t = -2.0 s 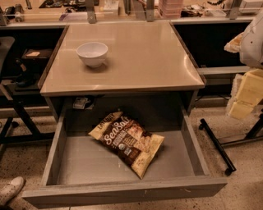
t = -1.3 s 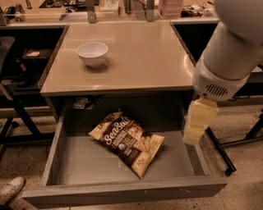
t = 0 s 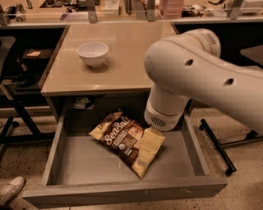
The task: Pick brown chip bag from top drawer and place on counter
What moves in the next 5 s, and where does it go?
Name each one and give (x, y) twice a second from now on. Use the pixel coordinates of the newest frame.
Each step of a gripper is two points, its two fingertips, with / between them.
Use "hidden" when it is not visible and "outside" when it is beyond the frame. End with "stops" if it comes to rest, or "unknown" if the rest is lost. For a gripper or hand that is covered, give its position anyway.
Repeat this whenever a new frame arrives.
brown chip bag: (127, 141) (127, 141) (127, 141) (127, 141) (127, 141) (127, 141) (127, 141) (127, 141) (127, 139) (127, 137) (129, 129)
robot gripper: (140, 164)/(155, 114) (129, 163)/(147, 117) (124, 163)/(144, 121) (118, 162)/(141, 125) (117, 161)/(142, 126) (118, 160)/(143, 128) (120, 160)/(143, 130) (124, 157)/(141, 134) (129, 153)/(139, 139) (134, 148)/(138, 142) (138, 143)/(143, 137)

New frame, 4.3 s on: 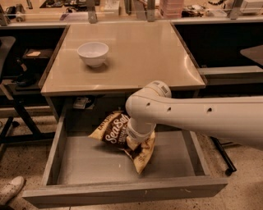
brown chip bag: (127, 138) (129, 132) (134, 119) (139, 97) (139, 70) (139, 50) (139, 42) (144, 43) (147, 46) (148, 50) (148, 52)
robot gripper: (132, 149)/(137, 143) (137, 145)/(141, 139) (143, 132)/(148, 126) (149, 111)/(153, 105) (149, 84)/(153, 78) (148, 63)/(152, 58) (148, 54)/(152, 49) (152, 55)/(156, 49) (153, 57)/(158, 52) (154, 61)/(158, 55) (155, 62)/(159, 57)

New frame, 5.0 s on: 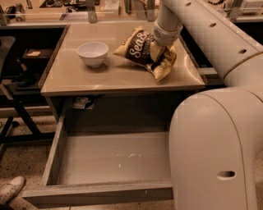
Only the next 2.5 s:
robot gripper: (155, 62)/(159, 57) (151, 65)/(163, 52) (141, 67)/(171, 43) (139, 67)/(172, 41) (141, 51)/(179, 25) (143, 36)/(185, 10)

